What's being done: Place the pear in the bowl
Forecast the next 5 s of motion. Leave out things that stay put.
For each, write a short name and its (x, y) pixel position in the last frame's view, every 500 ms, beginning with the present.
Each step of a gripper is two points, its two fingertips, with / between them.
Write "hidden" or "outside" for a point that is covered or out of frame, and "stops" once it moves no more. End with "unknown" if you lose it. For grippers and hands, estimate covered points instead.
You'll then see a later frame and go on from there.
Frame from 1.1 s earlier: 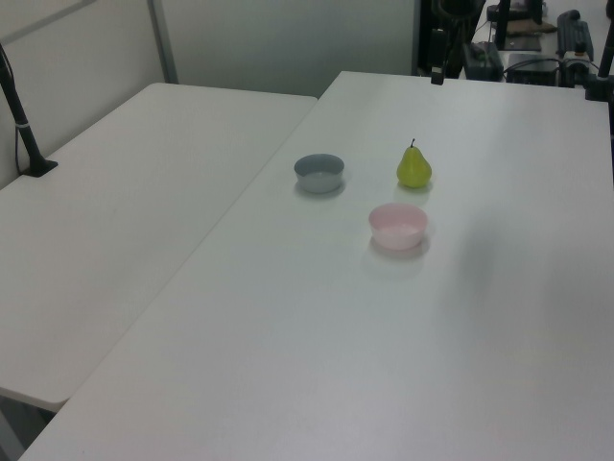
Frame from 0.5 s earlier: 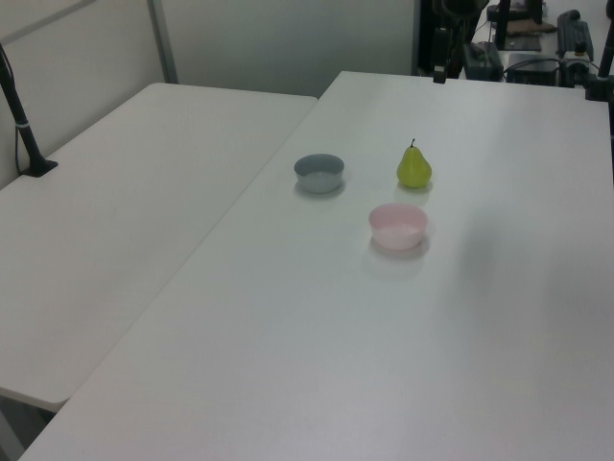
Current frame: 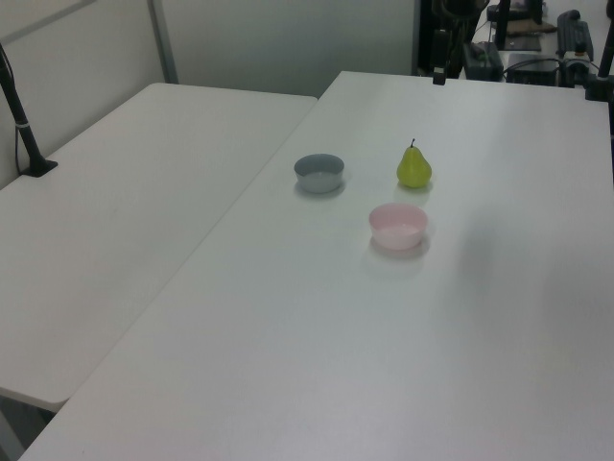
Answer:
gripper: (452, 64)/(439, 84) (451, 66)/(438, 86) (452, 65)/(439, 85) (449, 58)/(437, 77) (431, 98)/(420, 117) (421, 123)/(414, 143) (417, 140)/(412, 160) (414, 152)/(410, 171) (413, 158)/(410, 170) stops

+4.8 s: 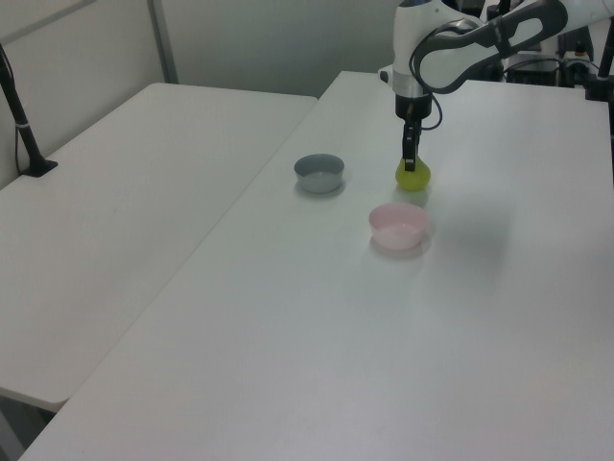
green pear: (413, 172) (411, 169) (409, 163) (405, 157) (399, 169) (401, 191) (400, 206) (396, 213) stops
gripper: (413, 158)/(410, 170) (411, 154)/(409, 166) (410, 149)/(408, 160) (406, 139)/(404, 150) (398, 151)/(397, 163) (400, 179)/(400, 191) (398, 188)/(398, 201) (394, 196)/(393, 209) (394, 199)/(394, 213) (398, 182)/(397, 207) (412, 127)/(406, 150)

